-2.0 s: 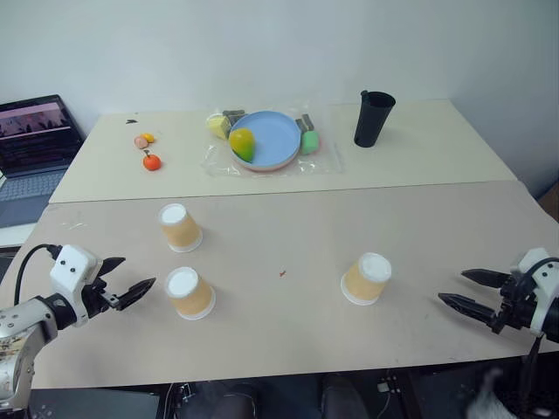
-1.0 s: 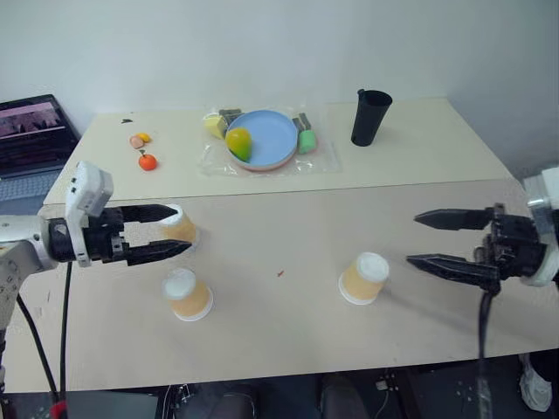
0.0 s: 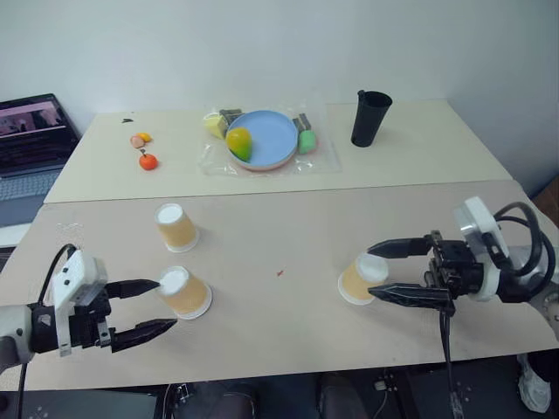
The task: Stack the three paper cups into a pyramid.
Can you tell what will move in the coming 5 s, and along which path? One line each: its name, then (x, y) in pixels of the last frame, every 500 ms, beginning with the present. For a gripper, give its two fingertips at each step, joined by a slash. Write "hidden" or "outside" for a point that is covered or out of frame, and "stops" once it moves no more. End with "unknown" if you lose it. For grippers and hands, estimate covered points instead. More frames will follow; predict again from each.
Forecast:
tan paper cup: (184, 292) (179, 286) (190, 287) (190, 287) (195, 279) (204, 266) (224, 241) (261, 231) (288, 235) (286, 256) (288, 263)
tan paper cup: (178, 228) (178, 228) (178, 228) (178, 228) (179, 227) (181, 227) (182, 226) (192, 220) (202, 216) stops
left gripper: (161, 285)/(177, 320) (156, 270)/(177, 299) (168, 259)/(188, 286) (160, 277)/(180, 304) (169, 273)/(189, 296) (183, 259)/(202, 277) (206, 231)/(225, 245) (245, 219)/(261, 236) (273, 221)/(285, 239) (273, 242)/(283, 262) (275, 232)/(288, 265)
right gripper: (367, 251)/(367, 290) (368, 253)/(368, 291) (368, 253)/(367, 290) (371, 250)/(369, 286) (372, 249)/(369, 285) (372, 248)/(369, 284) (373, 247)/(370, 283) (378, 246)/(373, 282) (383, 246)/(376, 282) (384, 245)/(376, 281) (389, 243)/(380, 279)

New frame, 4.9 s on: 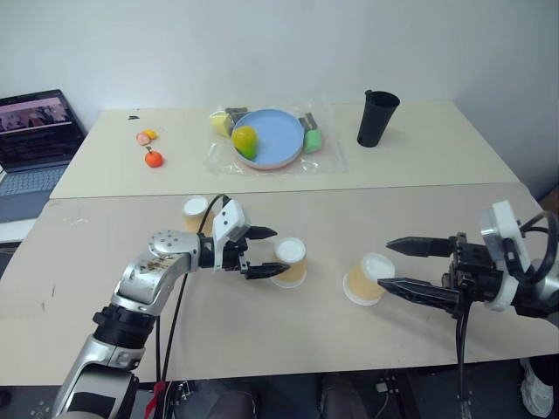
tan paper cup: (203, 219) hidden (203, 219) (203, 219) (203, 219) (203, 219) (209, 219) (231, 263) (256, 258) (256, 261) (256, 263)
left gripper: (278, 233)/(290, 266) (262, 229)/(278, 261) (170, 197)/(204, 208) (162, 187)/(199, 195) (176, 191)/(210, 200) (189, 198)/(219, 207) (195, 202)/(222, 208) (227, 240)/(245, 263) (252, 235)/(271, 258) (252, 234)/(269, 261) (240, 224)/(257, 252)
right gripper: (386, 244)/(377, 281) (402, 237)/(393, 273) (396, 233)/(388, 268) (392, 236)/(384, 270) (393, 238)/(384, 273) (396, 240)/(385, 275) (397, 242)/(386, 276) (398, 242)/(388, 276) (403, 244)/(391, 278) (405, 240)/(393, 275) (409, 235)/(395, 269)

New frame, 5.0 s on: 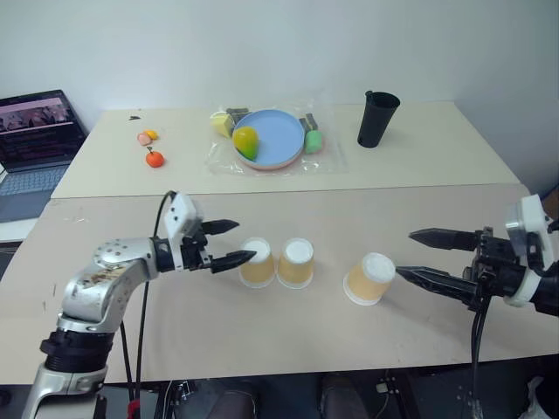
tan paper cup: (365, 278) (365, 278) (365, 278) (363, 277) (361, 265) (349, 225) (315, 219) (280, 221) (272, 227) (269, 236) (271, 237)
left gripper: (240, 224)/(257, 252) (230, 216)/(239, 255) (238, 231)/(247, 272) (239, 231)/(249, 270) (236, 234)/(248, 272) (226, 242)/(241, 279) (218, 245)/(234, 279) (220, 242)/(238, 277) (222, 242)/(239, 277) (223, 243)/(241, 277) (229, 243)/(246, 277)
right gripper: (409, 235)/(395, 269) (427, 258)/(407, 285) (401, 264)/(381, 292) (381, 255)/(363, 282) (371, 239)/(355, 263) (358, 195)/(347, 221) (321, 185)/(317, 216) (280, 187)/(279, 220) (272, 194)/(270, 227) (269, 202)/(270, 238) (291, 178)/(293, 214)

